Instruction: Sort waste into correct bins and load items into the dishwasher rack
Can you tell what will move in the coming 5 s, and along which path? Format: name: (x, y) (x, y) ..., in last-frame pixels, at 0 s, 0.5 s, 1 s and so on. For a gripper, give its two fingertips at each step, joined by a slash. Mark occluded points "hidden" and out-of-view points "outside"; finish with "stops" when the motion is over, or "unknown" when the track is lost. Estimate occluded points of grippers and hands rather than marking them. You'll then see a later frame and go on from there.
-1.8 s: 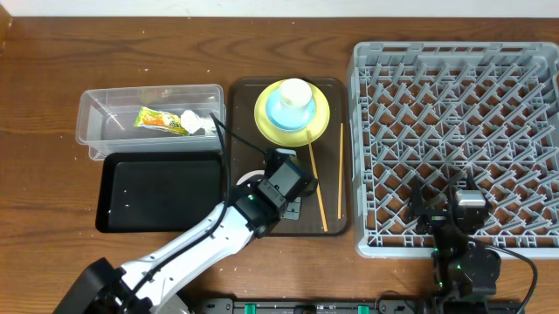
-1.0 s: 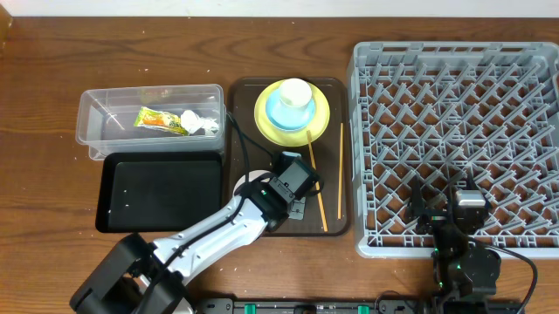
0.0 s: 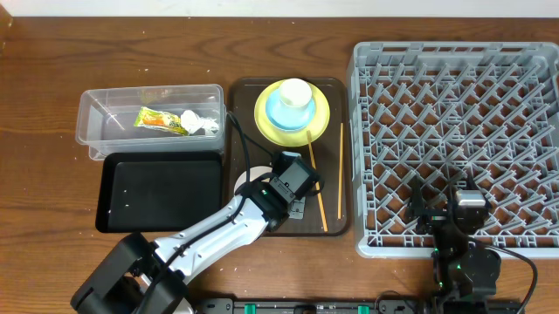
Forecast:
white bowl: (259, 190) (237, 175) (218, 163) hidden (180, 167) (175, 168) (170, 169) (170, 170) (169, 170) (169, 166) (184, 164)
robot's left gripper: (286, 195)/(287, 195) (288, 185)/(289, 185) (227, 158)/(228, 158) (202, 153)/(203, 153) (182, 150)/(182, 150) (157, 158)/(157, 157) (154, 159)/(154, 158) (155, 160)/(155, 159) (153, 158)/(153, 157) (152, 154)/(152, 154) (167, 151)/(167, 150)

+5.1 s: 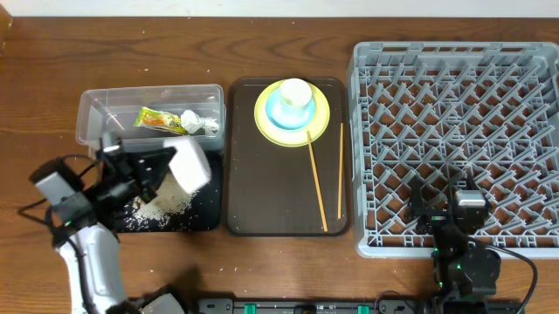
white bowl: (188, 164) (255, 178) (261, 186) (250, 181) (259, 186) (270, 181) stops
robot's left gripper: (179, 150)/(179, 149) (261, 161)/(262, 161) (274, 182)/(275, 181) (269, 180)/(270, 180) (278, 181)/(284, 182) (269, 171)/(285, 172) (187, 165)/(205, 157) (176, 167)/(205, 153) stops
robot's right gripper: (416, 177)/(465, 178) (416, 177)/(465, 178) (416, 177)/(465, 178) (416, 177)/(465, 178) (416, 177)/(465, 178) (416, 177)/(465, 178) (416, 177)/(465, 178) (415, 177)/(464, 178) (430, 172)/(481, 177) (418, 128)/(467, 141) (334, 142)/(341, 141)

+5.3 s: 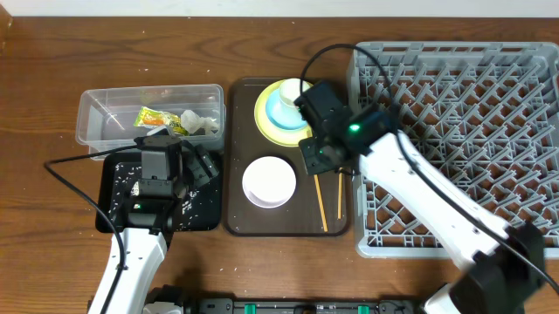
wooden chopstick: (317, 181) (317, 181) (318, 181) (320, 178) (334, 160) (366, 139) (379, 132) (380, 130) (375, 132) stops
robot's right gripper: (315, 158)/(323, 156) (309, 162)/(318, 160) (312, 174)/(320, 171) (318, 174)/(318, 174) (322, 140)/(322, 140) (369, 125)/(369, 125) (383, 118)/(383, 118) (379, 115)/(381, 115) (374, 116)/(383, 116) (369, 117)/(380, 117) (331, 130)/(344, 129)

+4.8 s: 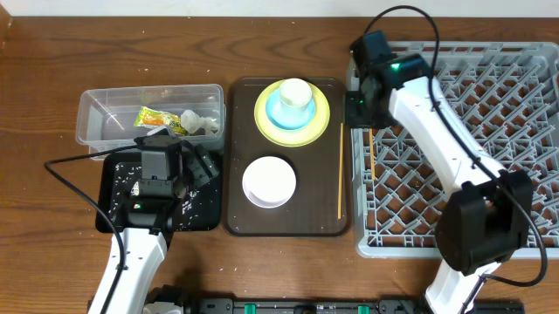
robot's right gripper: (351, 122)/(362, 123) (302, 143)/(323, 142) (274, 165)/(302, 163) (311, 172)/(323, 172) (324, 172)/(339, 174) (326, 174)/(341, 177) (322, 175)/(344, 179) (317, 179)/(338, 183) (319, 176)/(341, 179) (318, 169)/(340, 173) (323, 170)/(334, 172)

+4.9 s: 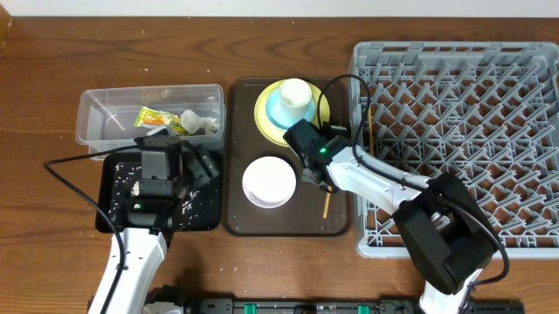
wooden chopstick: (333, 172) (328, 172) (332, 174) (350, 138) (384, 126) (381, 123) (374, 128) (371, 132) hidden (371, 133) (371, 133)
robot's right gripper: (323, 170)/(334, 172) (324, 174)/(327, 175) (330, 179)/(330, 179) (349, 138)/(349, 138) (389, 128)/(389, 128) (379, 126)/(379, 126) (370, 128)/(379, 128) (368, 129)/(378, 128) (324, 123)/(339, 122) (264, 168)/(278, 160) (244, 201)/(256, 188)

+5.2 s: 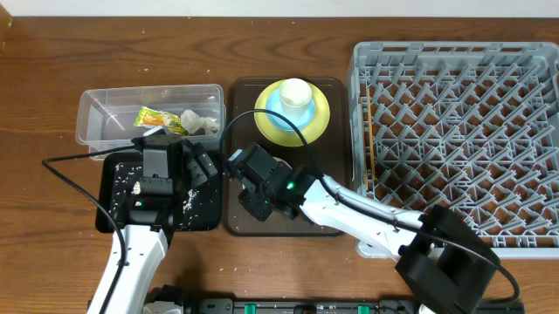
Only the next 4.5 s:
white bowl: (269, 181) (269, 181) (269, 181) (277, 170) (318, 113) (356, 65) (382, 50) (376, 66) stops
robot's right gripper: (246, 200)/(256, 189) (244, 204)/(253, 193) (251, 205)/(254, 202) (252, 201)/(252, 201) (266, 168)/(266, 168) (375, 51)/(375, 51) (386, 62)/(386, 62) (380, 71)/(380, 71) (377, 54)/(377, 54) (376, 71)/(376, 71)

